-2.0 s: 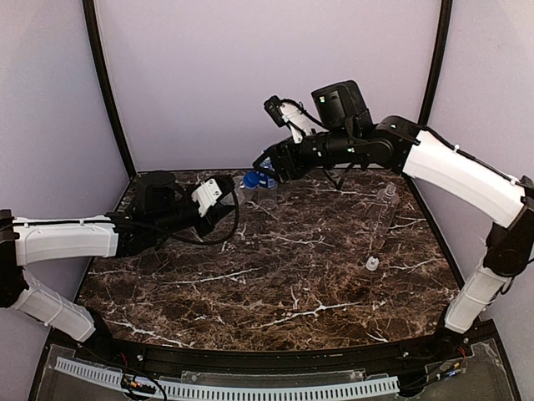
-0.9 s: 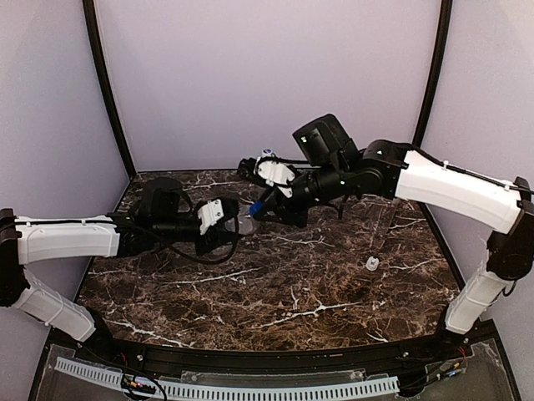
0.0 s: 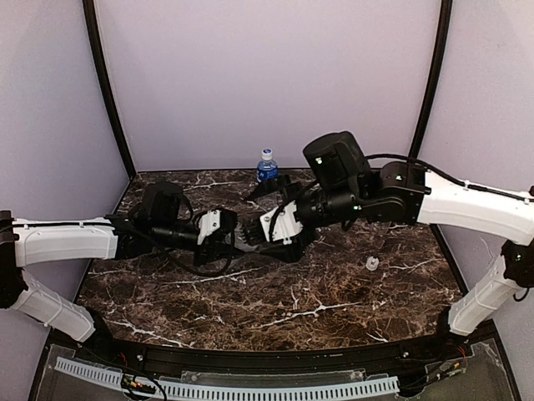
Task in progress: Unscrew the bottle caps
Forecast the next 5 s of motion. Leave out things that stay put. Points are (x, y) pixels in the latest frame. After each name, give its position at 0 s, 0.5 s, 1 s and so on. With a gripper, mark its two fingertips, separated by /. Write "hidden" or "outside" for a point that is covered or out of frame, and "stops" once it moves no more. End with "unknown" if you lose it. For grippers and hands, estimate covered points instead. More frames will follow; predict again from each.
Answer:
Pepsi bottle: (230, 241) (223, 204) (223, 204) (224, 222) (225, 252) (226, 255) (226, 229) (223, 218) (222, 218) (223, 227) (225, 241)
blue bottle cap: hidden (247, 180) (246, 179) hidden hidden (253, 248) (251, 210) (246, 193) (245, 192) (247, 205) (249, 223)
robot's left gripper: (242, 240)/(242, 251) (225, 199)/(231, 207) (225, 198)/(230, 205) (228, 202)/(233, 210) (240, 254)/(240, 262) (239, 258)/(238, 266) (234, 227)/(236, 234) (227, 211)/(230, 217) (227, 211)/(230, 217) (236, 248)/(237, 255) (236, 265)/(235, 271)
robot's right gripper: (261, 251)/(246, 201) (240, 163)/(261, 147) (240, 180)/(256, 172) (242, 186)/(250, 180) (258, 252)/(253, 240) (262, 260)/(245, 236) (246, 204)/(256, 158) (243, 181)/(263, 170) (241, 196)/(248, 191) (254, 247)/(253, 235) (255, 262)/(247, 252)

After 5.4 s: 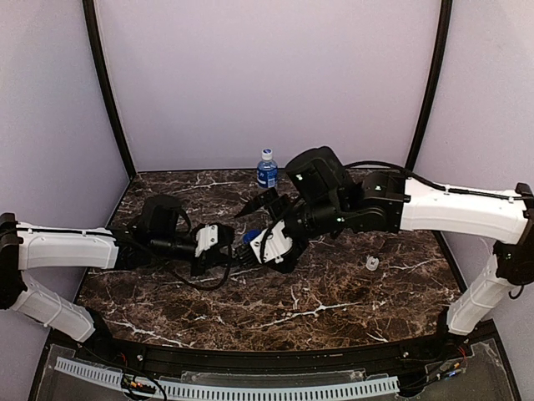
Pepsi bottle: (226, 251) (223, 228) (224, 228) (227, 235) (226, 250) (224, 259) (223, 255) (223, 244) (222, 234) (223, 231) (226, 236)
blue bottle cap: (251, 237) (245, 200) (246, 199) (248, 209) (251, 237) (255, 257) (255, 248) (254, 228) (252, 207) (251, 197) hidden
robot's left gripper: (237, 253)/(238, 259) (231, 221)/(233, 226) (228, 215)/(232, 221) (230, 217)/(233, 223) (241, 258)/(240, 265) (238, 261)/(237, 268) (237, 262)/(236, 268) (231, 224)/(233, 229) (229, 221)/(232, 226) (229, 222)/(232, 226) (234, 239)/(235, 245)
robot's right gripper: (258, 262)/(237, 218) (244, 177)/(260, 146) (233, 195)/(250, 183) (239, 198)/(245, 192) (258, 257)/(253, 245) (264, 259)/(256, 250) (268, 252)/(248, 222) (246, 186)/(259, 155) (243, 193)/(261, 181) (245, 197)/(251, 193) (267, 209)/(270, 201)

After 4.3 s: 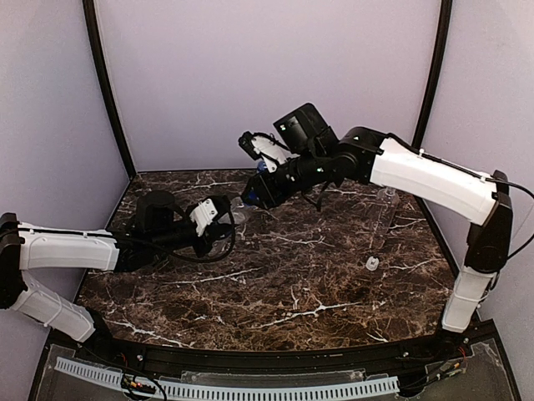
Pepsi bottle: (222, 229) (224, 234) (227, 238) (229, 239) (232, 238) (238, 236) (240, 235) (243, 235) (268, 224) (312, 206) (351, 190)
blue bottle cap: (251, 197) hidden hidden hidden hidden (341, 264) stops
robot's left gripper: (229, 221)/(232, 226) (233, 230)/(235, 235) (233, 239)/(235, 244) (233, 236)/(234, 240) (234, 235)/(236, 240) (242, 232)/(243, 238) (244, 231)/(245, 237) (242, 218)/(247, 252) (239, 214)/(247, 249) (213, 230)/(231, 257) (206, 239)/(225, 266)
robot's right gripper: (244, 199)/(256, 191) (250, 212)/(253, 205) (319, 198)/(325, 193) (340, 263)/(346, 261) (328, 262)/(351, 252) (263, 207)/(269, 177) (237, 216)/(238, 199) (239, 211)/(240, 200) (287, 177)/(294, 171) (345, 165)/(353, 163) (349, 163)/(357, 161)

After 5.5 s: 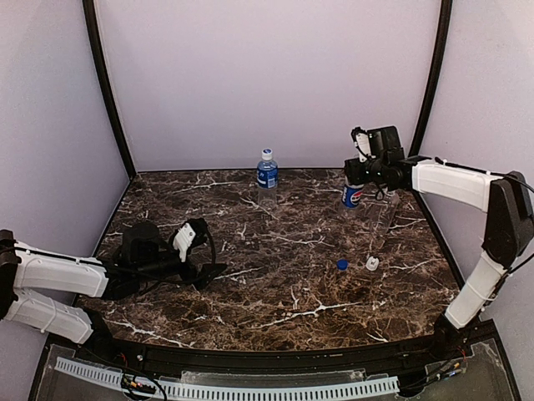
blue-labelled sports drink bottle: (267, 180) (267, 180) (267, 180) (268, 180) (263, 182) (229, 193) (206, 205) (204, 211) (200, 208) (199, 212) (198, 215)
white cap with blue top: (267, 154) (267, 154) (267, 154) hidden (262, 155) (230, 158) (207, 164) (206, 171) (214, 180) (217, 185) (221, 189)
robot's left gripper: (207, 239)/(226, 265) (206, 239)/(225, 265) (200, 240)/(220, 266) (192, 242)/(213, 266) (187, 240)/(209, 262) (192, 209)/(211, 236) (200, 202)/(213, 223) (205, 205)/(215, 222) (197, 199)/(209, 217) (196, 202)/(207, 220) (198, 205)/(208, 222)
robot's right gripper: (346, 170)/(365, 165) (335, 134)/(361, 127) (271, 139)/(292, 128) (262, 157)/(273, 152) (260, 159)/(266, 156) (206, 160)/(211, 154) (199, 176)/(203, 170) (197, 182)/(201, 174) (208, 155)/(226, 148) (215, 187)/(233, 181) (215, 191)/(230, 185)

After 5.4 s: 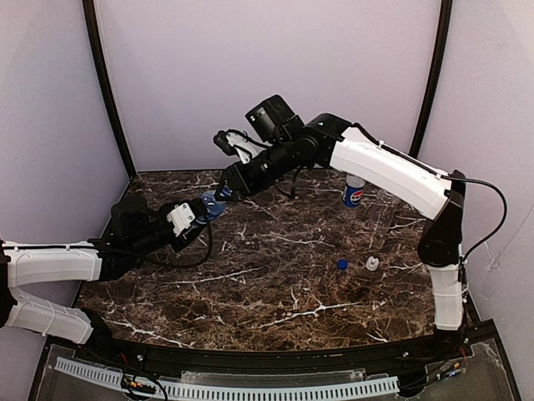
blue-labelled sports drink bottle: (197, 217) (197, 218) (209, 239) (213, 258) (209, 227) (207, 223) (210, 231) (217, 259) (216, 258) (215, 238) (209, 225)
white cap with blue top: (224, 193) (224, 195) (232, 215) (237, 234) (229, 202) (227, 196) (232, 208) (241, 247) (243, 256) hidden (233, 200)
robot's left gripper: (198, 206)/(208, 222) (201, 210)/(210, 226) (221, 252)/(222, 270) (221, 256)/(222, 273) (208, 218)/(216, 233) (206, 215)/(215, 230) (207, 217)/(216, 232) (225, 255)/(226, 273) (224, 261)/(225, 278) (216, 227)/(223, 243) (209, 219)/(218, 233)
robot's right gripper: (216, 198)/(230, 193) (219, 199)/(226, 195) (236, 244)/(231, 233) (247, 258)/(229, 234) (225, 206)/(235, 168) (219, 198)/(233, 188) (222, 201)/(229, 196) (242, 255)/(238, 243) (252, 260)/(231, 237) (225, 214)/(232, 170) (225, 208)/(244, 195)

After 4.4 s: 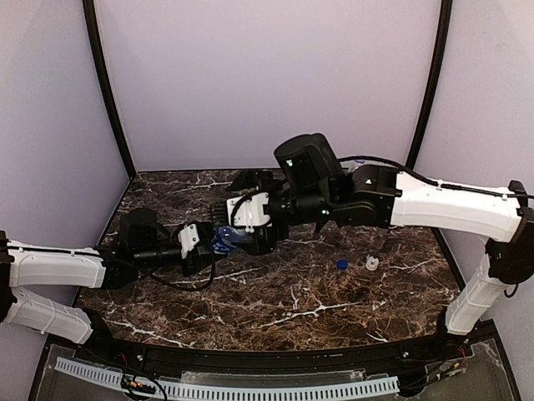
blue-labelled sports drink bottle: (217, 243) (209, 225) (209, 225) (215, 238) (216, 251) (218, 252) (217, 237) (216, 235) (217, 246) (218, 257) (216, 256)
white cap with blue top: hidden (233, 200) (233, 201) (239, 219) (242, 238) (244, 239) (241, 220) (239, 217) (242, 232) (245, 248) (243, 248)
robot's left gripper: (221, 237)/(226, 254) (209, 219)/(218, 233) (210, 219)/(218, 233) (213, 226)/(220, 240) (222, 253)/(225, 269) (223, 250)/(226, 266) (220, 236)/(225, 250) (214, 226)/(221, 239) (215, 226)/(221, 238) (227, 251)/(229, 264) (226, 254)/(228, 268)
robot's right gripper: (234, 241)/(229, 190) (225, 199)/(247, 182) (226, 203)/(235, 197) (232, 215)/(236, 208) (250, 249)/(242, 241) (250, 236)/(229, 216) (256, 234)/(248, 188) (223, 206)/(237, 192) (229, 210)/(235, 205) (242, 250)/(239, 238) (247, 253)/(238, 245)

